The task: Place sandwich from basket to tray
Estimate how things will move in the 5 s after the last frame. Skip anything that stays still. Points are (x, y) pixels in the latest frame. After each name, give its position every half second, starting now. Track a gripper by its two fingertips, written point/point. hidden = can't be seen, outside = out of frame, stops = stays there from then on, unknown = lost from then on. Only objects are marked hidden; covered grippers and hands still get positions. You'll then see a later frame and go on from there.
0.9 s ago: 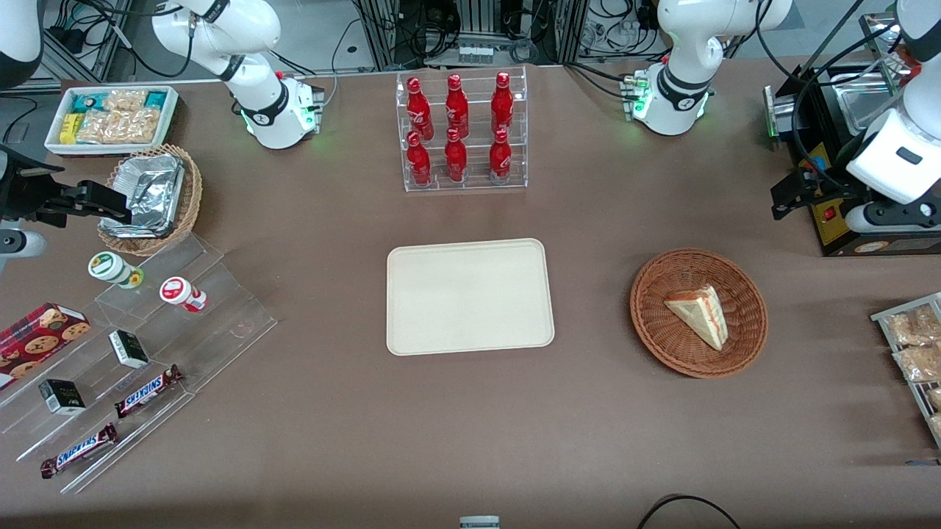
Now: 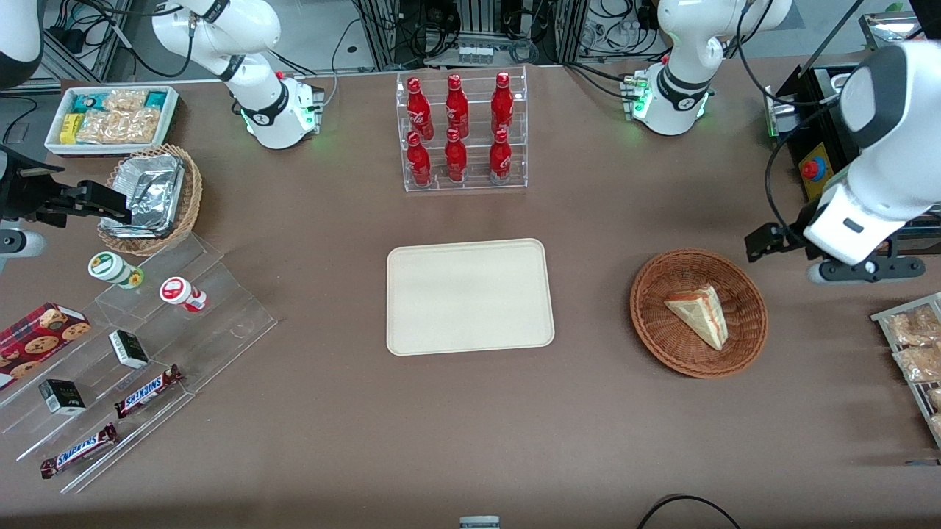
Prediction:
triangular sandwich: (701, 314) (701, 314) (701, 314) (701, 314) (701, 314) (701, 314) (703, 319) (720, 319) (678, 315) (605, 301) (533, 295)
gripper: (753, 257)/(807, 253) (735, 283)/(781, 272) (714, 295)/(749, 275) (701, 298)/(733, 277) (693, 312)/(723, 290) (688, 313)/(716, 292) (695, 310)/(705, 302) (717, 307)/(723, 303) (682, 302)/(688, 298) (600, 276)/(607, 274) (526, 266)/(533, 265)

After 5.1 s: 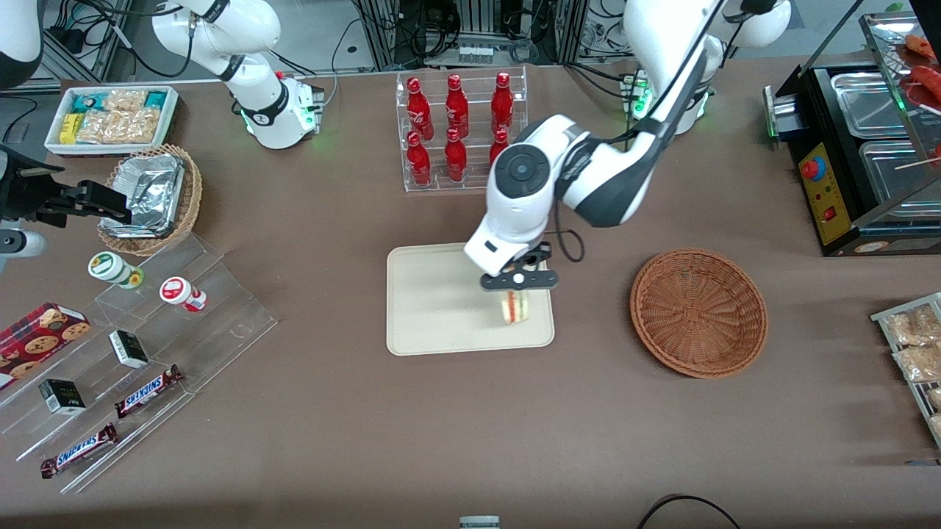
triangular sandwich: (513, 294) (473, 292) stops
gripper: (508, 269)/(516, 269) (472, 272)/(478, 273) (470, 273)/(477, 274) (466, 274)/(472, 274) (455, 276)/(482, 276) (451, 274)/(495, 270) (534, 284)/(582, 271) (637, 275)/(690, 264) (731, 245)/(790, 240) (789, 224)/(852, 226) (819, 218)/(883, 221)

